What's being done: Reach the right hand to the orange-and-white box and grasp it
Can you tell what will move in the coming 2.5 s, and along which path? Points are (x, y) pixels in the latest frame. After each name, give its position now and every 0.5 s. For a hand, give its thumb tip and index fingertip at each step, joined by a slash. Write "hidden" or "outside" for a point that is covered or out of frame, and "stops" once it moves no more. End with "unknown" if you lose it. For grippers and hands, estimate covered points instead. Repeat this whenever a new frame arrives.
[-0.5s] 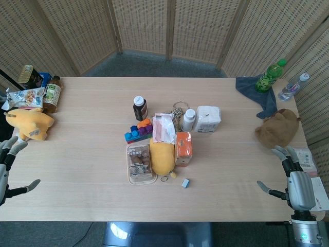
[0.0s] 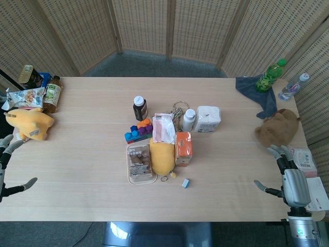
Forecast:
orange-and-white box: (184, 149) (184, 149) (184, 149) (184, 149) (185, 147) (188, 141)
right robot hand: (254, 181)/(267, 148) (224, 180)/(228, 142) (199, 168)/(200, 131) (178, 161)/(178, 124) (180, 157)/(180, 128) (182, 151)/(184, 122)

